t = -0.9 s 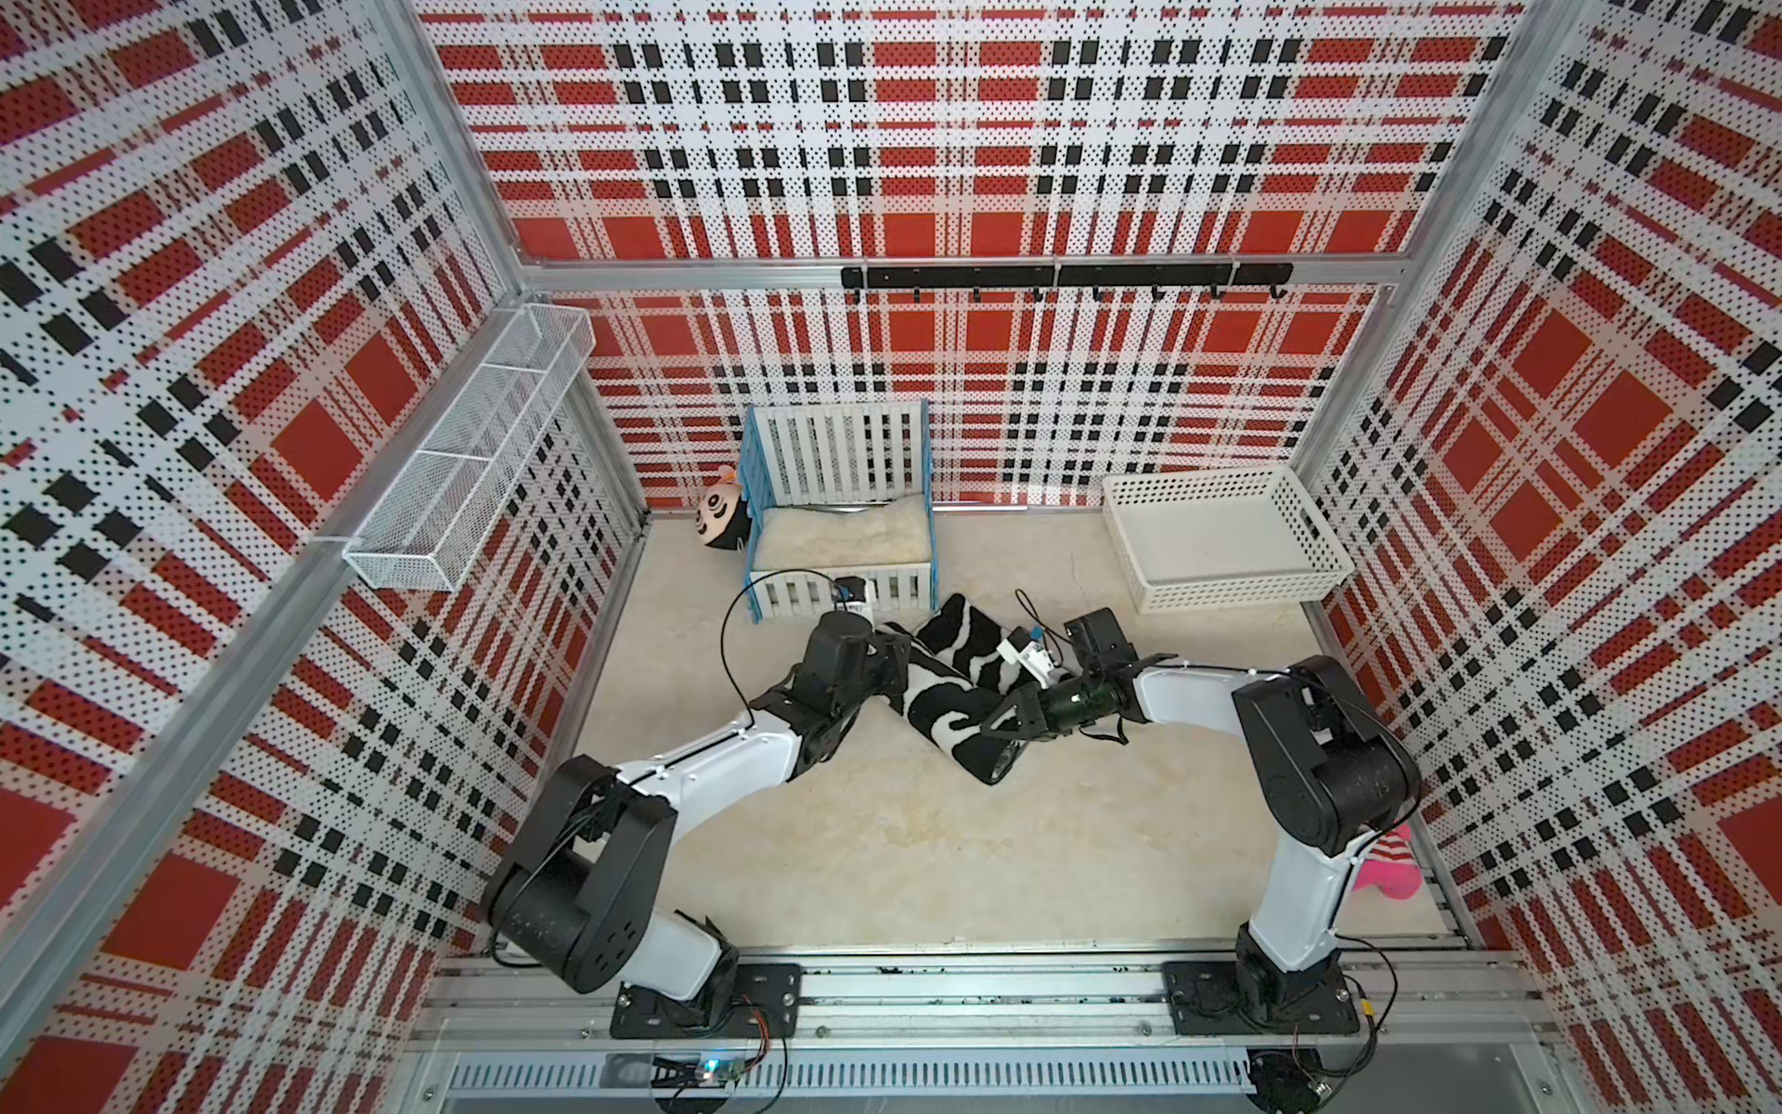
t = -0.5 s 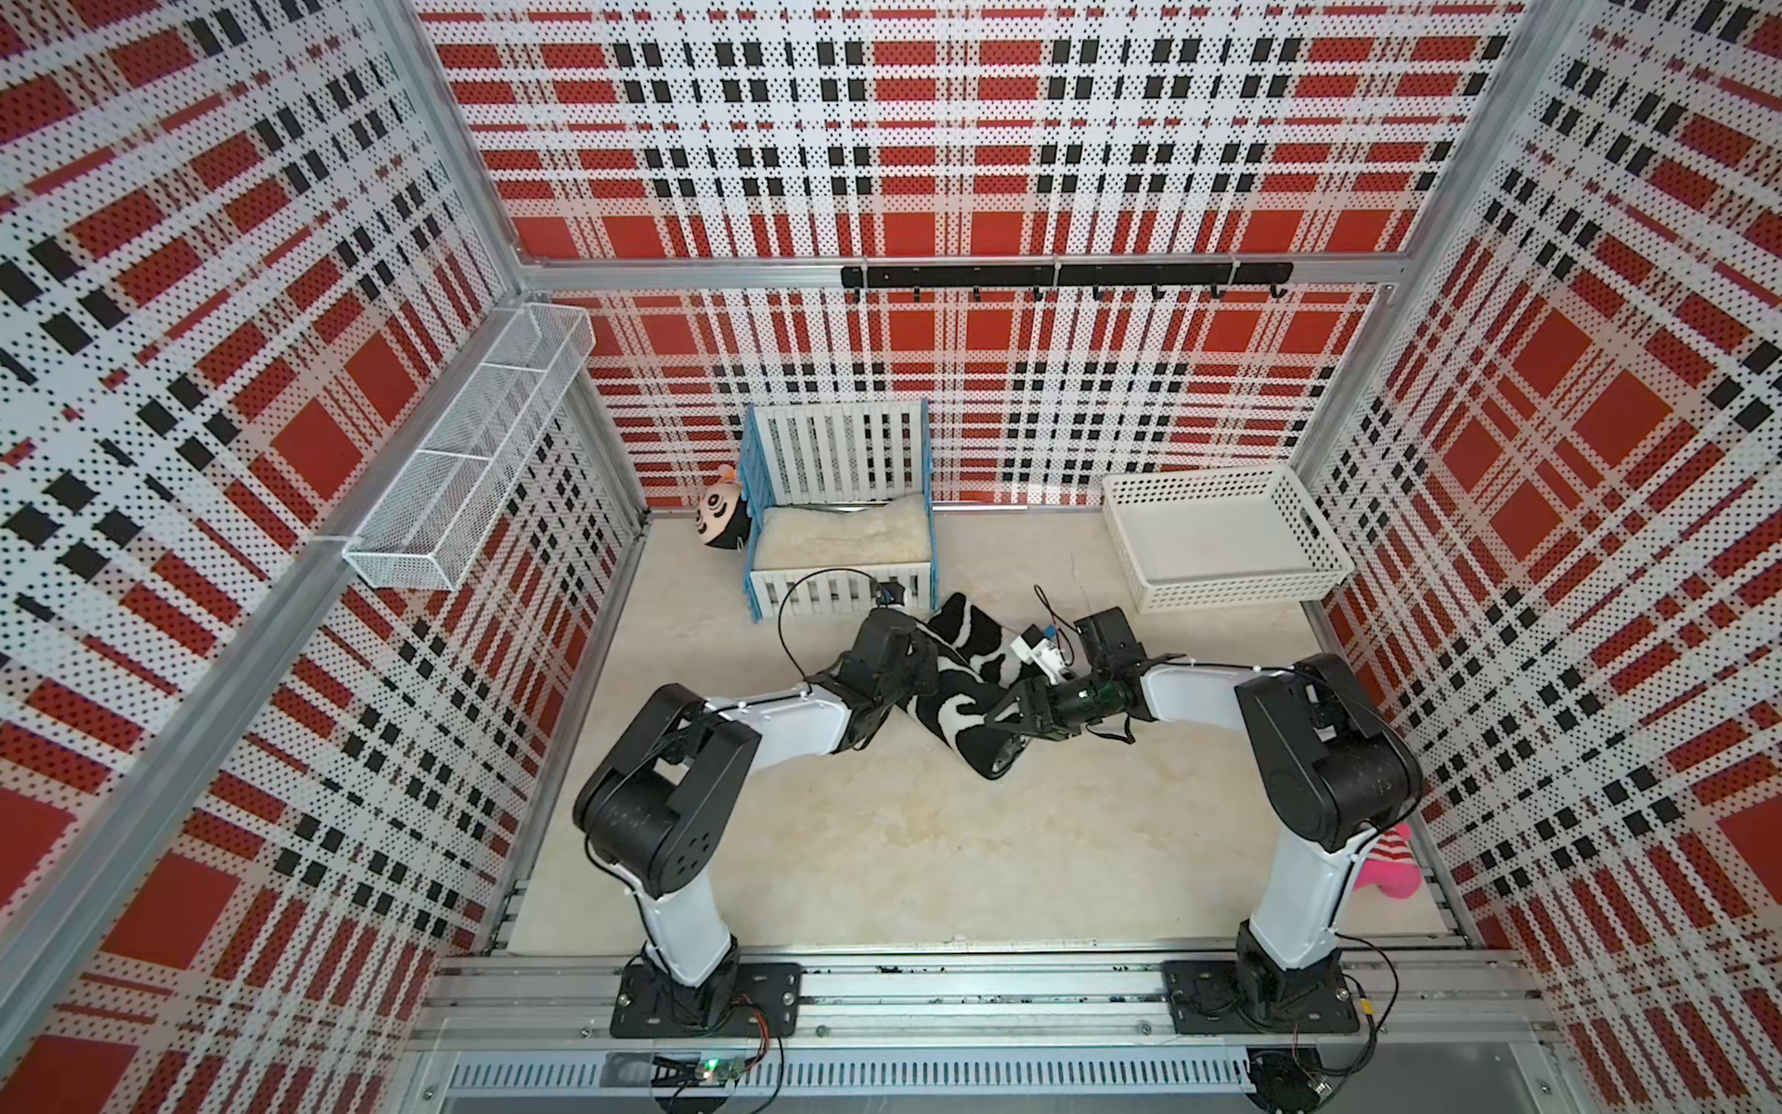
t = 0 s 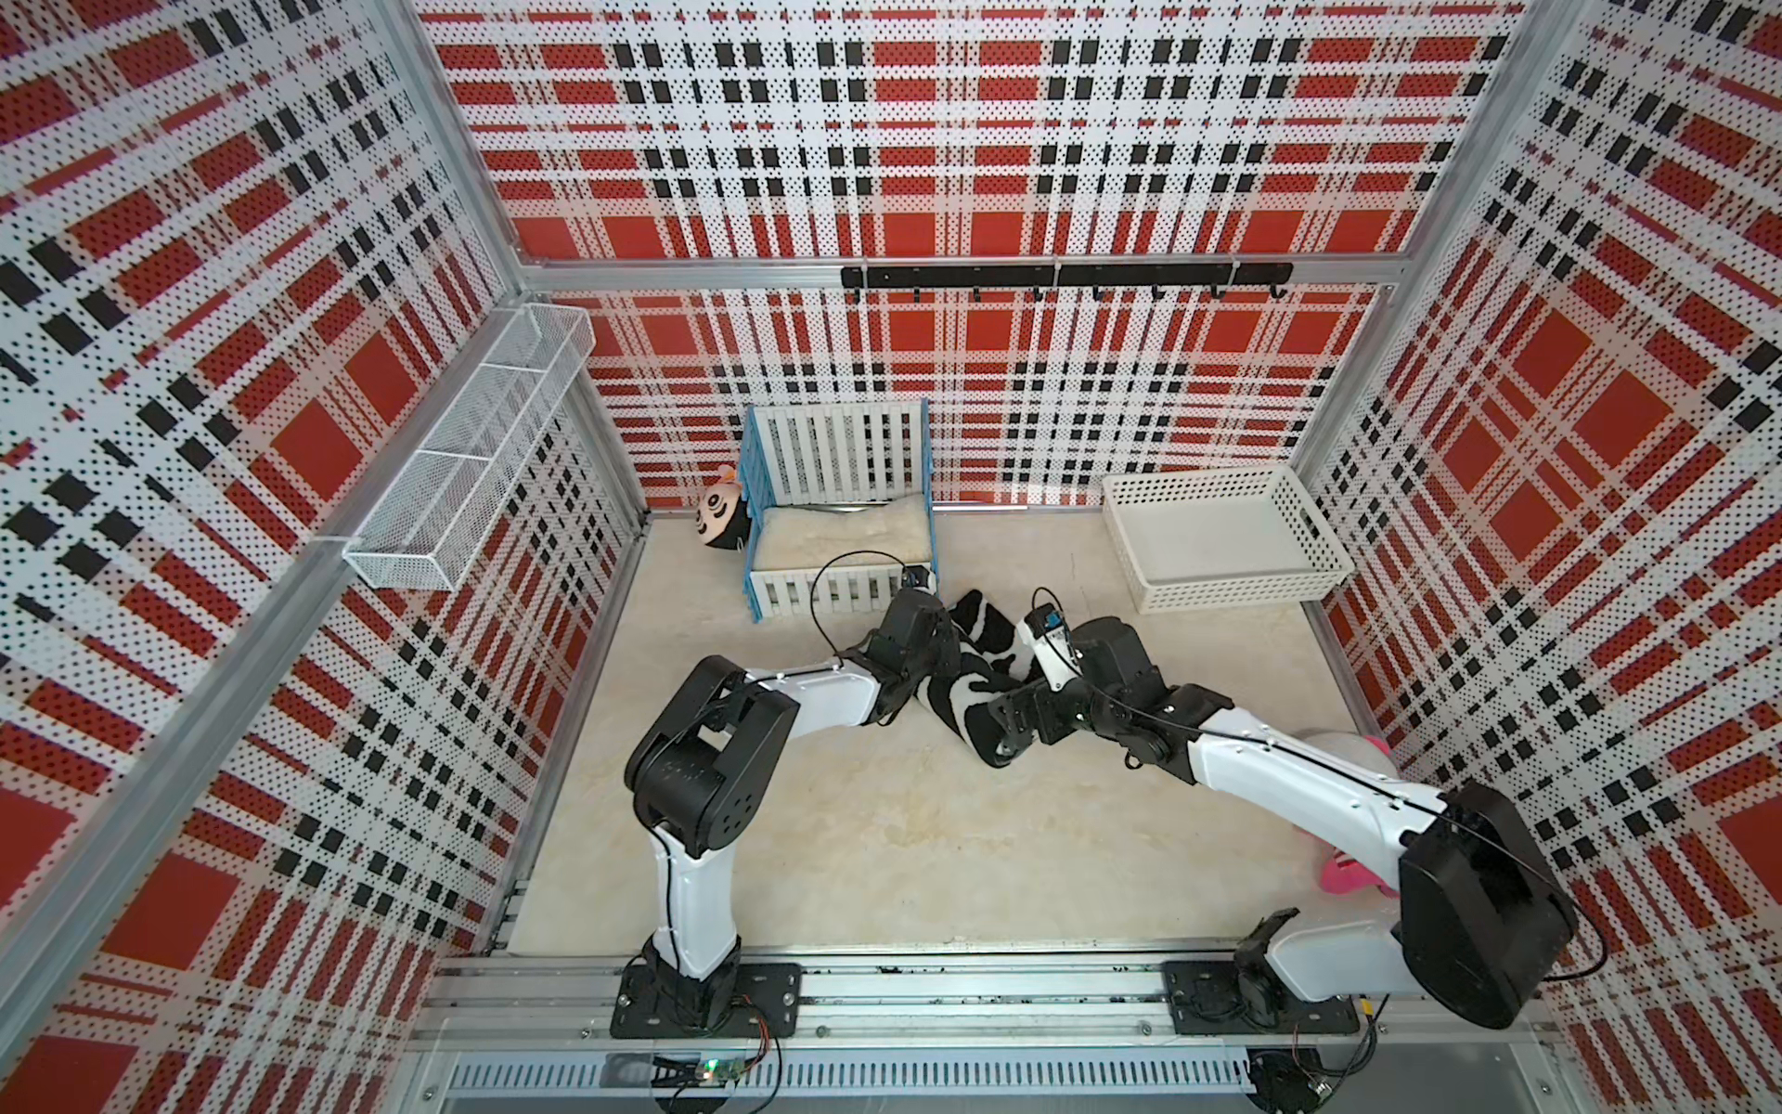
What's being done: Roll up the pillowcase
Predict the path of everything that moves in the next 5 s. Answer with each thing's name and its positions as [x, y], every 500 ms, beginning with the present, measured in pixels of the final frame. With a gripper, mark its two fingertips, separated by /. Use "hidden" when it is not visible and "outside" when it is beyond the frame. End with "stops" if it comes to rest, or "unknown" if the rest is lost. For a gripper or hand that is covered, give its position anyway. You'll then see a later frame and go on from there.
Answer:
zebra-striped pillowcase: [980, 680] [976, 675] [972, 671] [996, 664] [1020, 657] stops
robot's left gripper: [937, 638]/[958, 638] [941, 638]/[963, 637] [904, 616]/[926, 611] [916, 617]/[939, 614] [978, 613]/[1001, 612] [993, 613]/[1015, 612] [993, 614]/[1014, 612] [956, 616]/[984, 608] [970, 650]/[1008, 624] [992, 657]/[1019, 635] [993, 649]/[1027, 635]
robot's right gripper: [993, 706]/[1048, 678] [957, 736]/[996, 690] [983, 708]/[987, 704] [1019, 685]/[1022, 685] [1032, 676]/[1036, 680] [1021, 650]/[1074, 642] [1008, 684]/[1059, 660] [1039, 674]/[1055, 675] [1015, 686]/[1027, 692] [1008, 677]/[1037, 686] [1046, 650]/[1088, 667]

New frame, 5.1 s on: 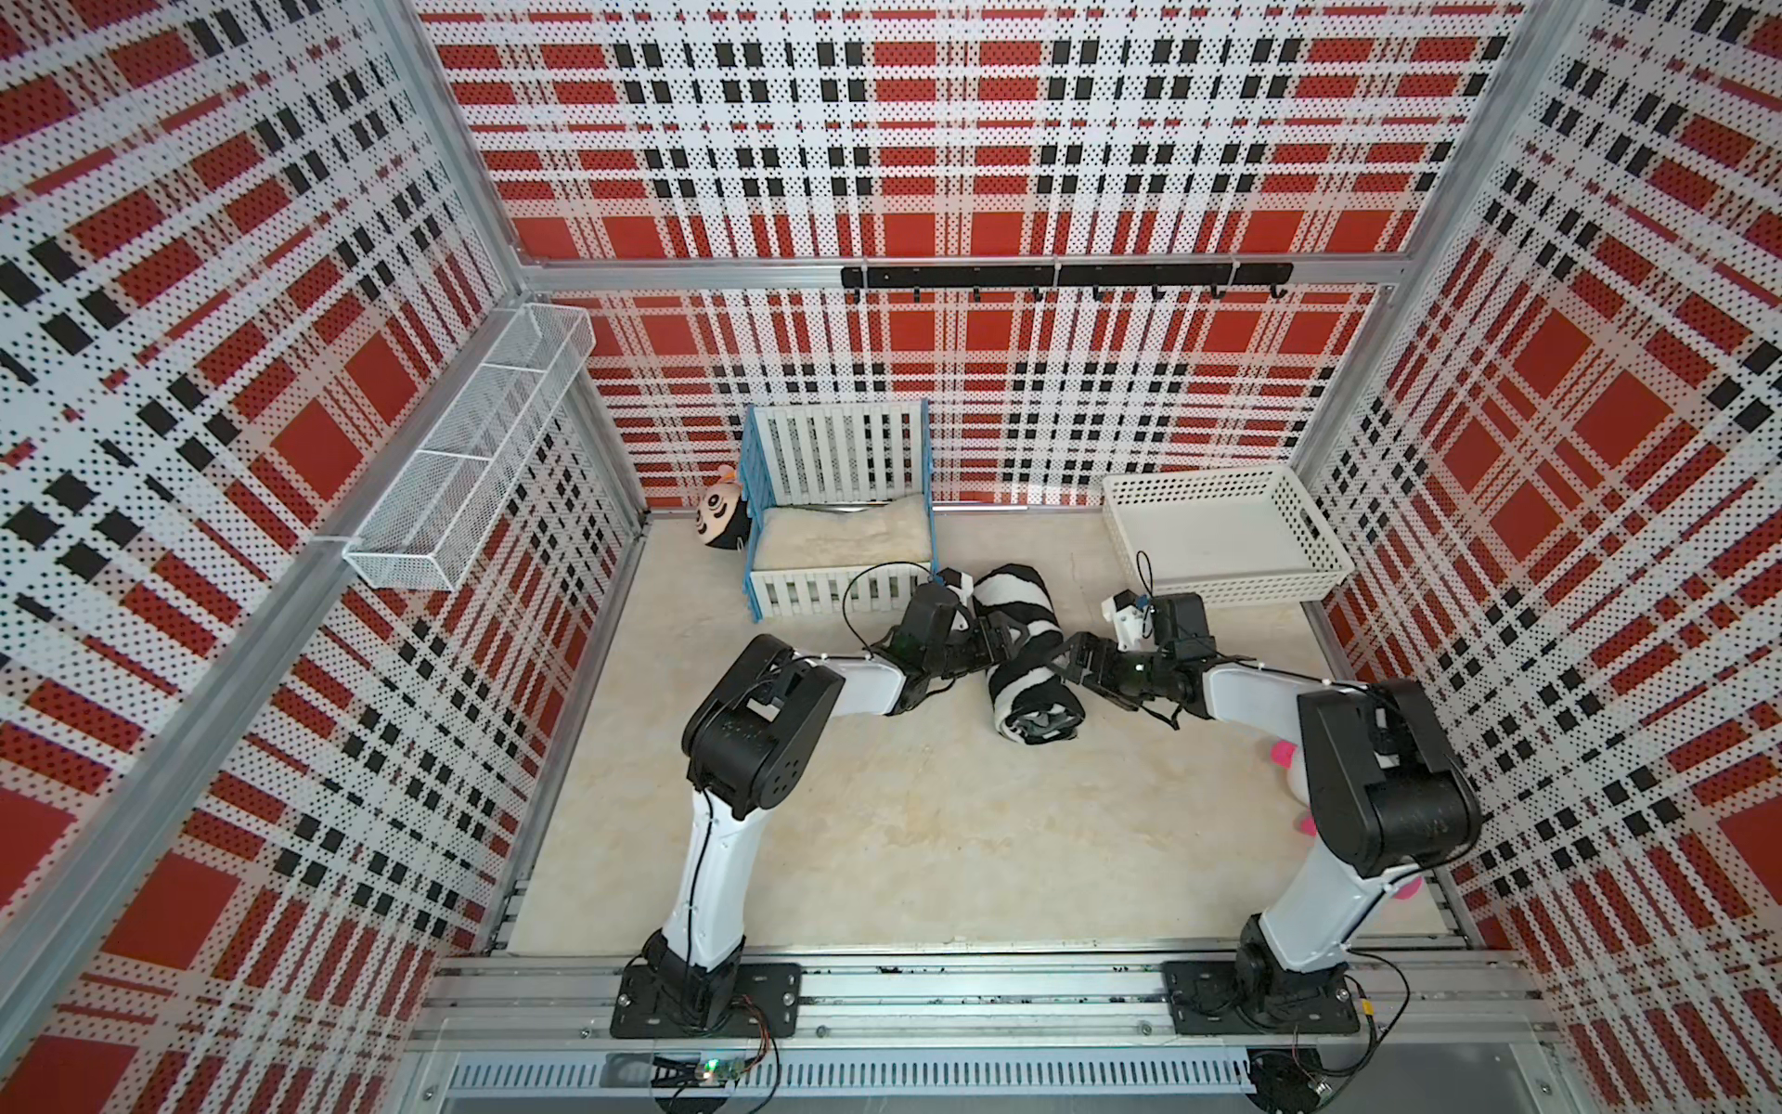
zebra-striped pillowcase: [1025, 654] [1023, 654] [1022, 654] [1029, 652] [1110, 556] [1178, 473] [1161, 510] [1150, 526] stops
robot's left gripper: [993, 647]/[1029, 634] [989, 651]/[1026, 639] [989, 650]/[1026, 638] [975, 643]/[1017, 627] [900, 531]/[948, 511] [885, 563]/[935, 544] [876, 572]/[928, 553] [870, 577]/[921, 557] [859, 587]/[912, 566] [700, 633]/[764, 598] [661, 686]/[728, 655]
robot's right gripper: [1043, 662]/[1082, 682] [1023, 655]/[1041, 684] [1017, 652]/[1030, 678] [1027, 668]/[1031, 672] [1100, 577]/[1106, 579] [1182, 490]/[1191, 490] [1167, 522]/[1175, 522] [1156, 551]/[1162, 552] [1151, 550]/[1199, 560] [1205, 554]/[1272, 565] [1179, 682]/[1251, 685]

